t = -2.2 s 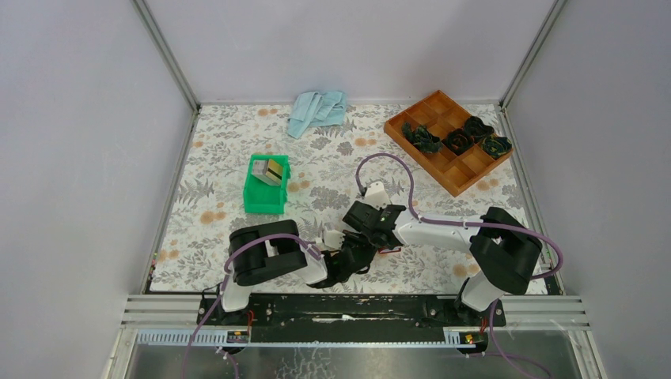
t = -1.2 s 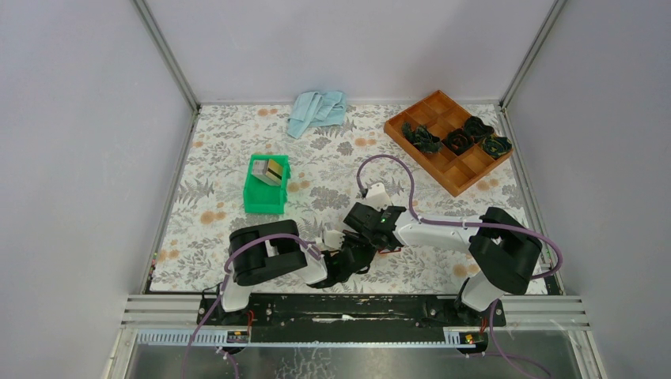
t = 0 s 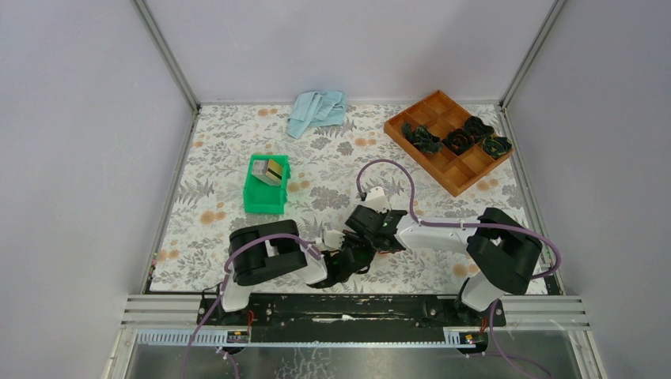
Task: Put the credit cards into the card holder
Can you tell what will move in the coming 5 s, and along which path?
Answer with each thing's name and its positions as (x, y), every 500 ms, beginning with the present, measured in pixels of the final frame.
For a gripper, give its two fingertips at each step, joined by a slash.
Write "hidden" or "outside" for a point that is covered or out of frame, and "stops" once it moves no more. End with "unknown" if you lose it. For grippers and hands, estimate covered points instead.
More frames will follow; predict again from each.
robot's right gripper: (390, 230)/(390, 230) (389, 230)/(389, 230) (389, 230)/(389, 230) (389, 229)/(389, 229) (387, 225)/(387, 225) (386, 221)/(388, 221) (387, 216)/(395, 214) (392, 226)/(400, 223) (389, 226)/(398, 223) (393, 225)/(397, 224) (395, 226)/(398, 225)

